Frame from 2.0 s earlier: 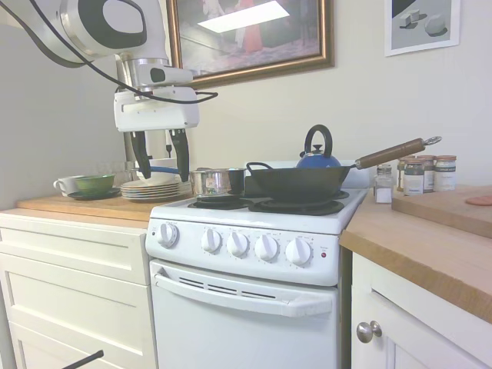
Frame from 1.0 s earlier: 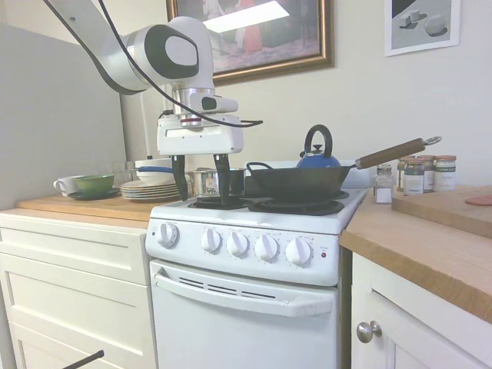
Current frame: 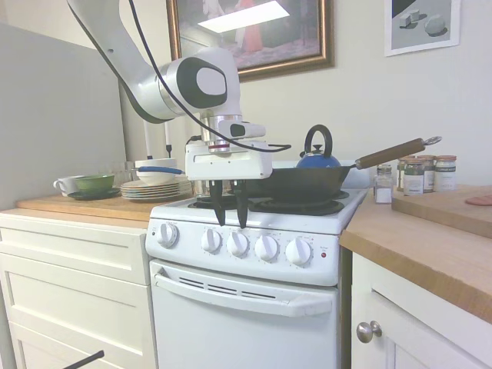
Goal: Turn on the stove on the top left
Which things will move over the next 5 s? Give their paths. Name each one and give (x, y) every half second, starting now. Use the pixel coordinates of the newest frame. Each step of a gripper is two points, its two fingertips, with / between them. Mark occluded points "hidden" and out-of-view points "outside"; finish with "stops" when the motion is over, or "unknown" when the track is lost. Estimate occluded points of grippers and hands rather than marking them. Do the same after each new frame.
gripper: (239, 222)/(225, 221) (242, 226)/(239, 226) (248, 228)/(248, 228) (248, 234)/(248, 234) (249, 236)/(249, 236) (249, 234)/(249, 234) (244, 237)/(244, 237) (242, 233)/(242, 233) (237, 232)/(237, 232) (229, 232)/(229, 232) (227, 232)/(227, 232)

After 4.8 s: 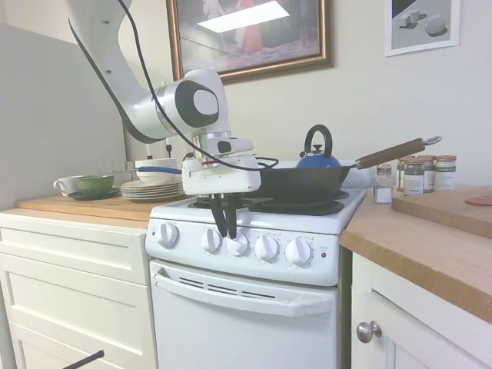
gripper: (227, 233)/(227, 233) (227, 232)/(227, 232) (230, 232)/(230, 232) (231, 225)/(231, 225) (228, 230)/(228, 230) (228, 236)/(228, 236) (227, 240)/(227, 240) (225, 253)/(225, 253) (226, 255)/(226, 255) (243, 271)/(243, 271) (220, 243)/(220, 243)

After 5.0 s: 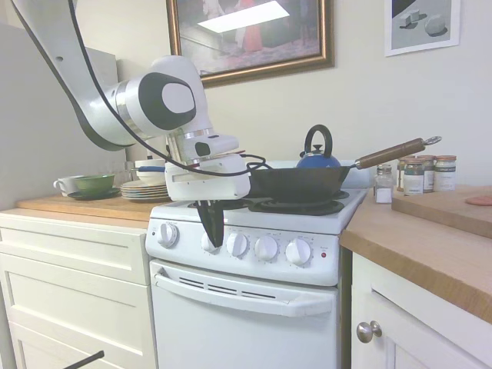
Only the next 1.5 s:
gripper: (220, 243)/(220, 243) (197, 226)/(197, 226) (193, 215)/(188, 215) (198, 212)/(183, 210)

